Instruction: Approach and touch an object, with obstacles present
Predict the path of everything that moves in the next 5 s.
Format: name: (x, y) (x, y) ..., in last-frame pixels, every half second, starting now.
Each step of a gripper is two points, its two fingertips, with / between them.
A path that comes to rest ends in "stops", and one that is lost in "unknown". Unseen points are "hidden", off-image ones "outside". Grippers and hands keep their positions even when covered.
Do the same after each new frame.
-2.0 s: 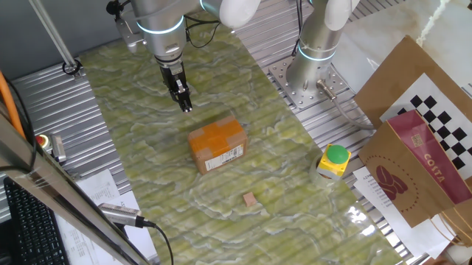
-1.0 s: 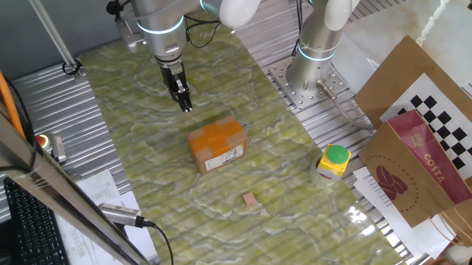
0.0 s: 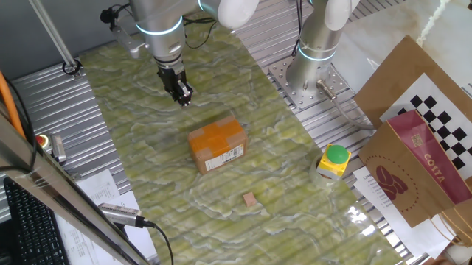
gripper: (183, 105)/(174, 96) (187, 96)/(186, 95) (175, 106)/(175, 106) (164, 111)/(164, 111) (155, 119)/(155, 119) (152, 125)/(152, 125) (150, 127)/(150, 127) (144, 137)/(144, 137) (154, 151)/(154, 151) (160, 164)/(160, 164) (160, 164)/(160, 164)

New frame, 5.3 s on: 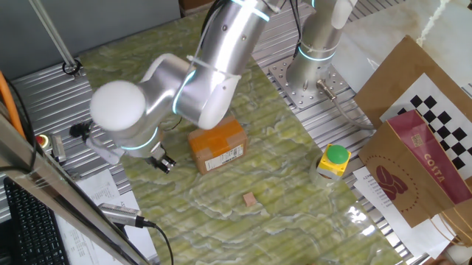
gripper: (160, 164)/(160, 164) (163, 173)/(163, 173) (175, 191)/(175, 191) (191, 202)/(191, 202) (196, 207)/(196, 207) (198, 206)/(198, 206) (209, 201)/(209, 201) (224, 194)/(224, 194) (235, 187)/(235, 187) (244, 183)/(244, 183) (248, 186)/(248, 186)

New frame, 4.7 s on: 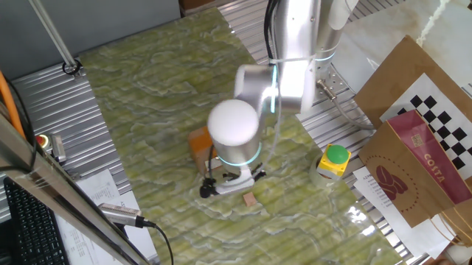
gripper: (247, 183)/(247, 183) (249, 188)/(249, 188) (250, 191)/(250, 191) (250, 191)/(250, 191) (250, 190)/(250, 190) (246, 179)/(246, 179) (240, 172)/(240, 172) (229, 175)/(229, 175) (213, 183)/(213, 183) (202, 186)/(202, 186) (194, 181)/(194, 181)

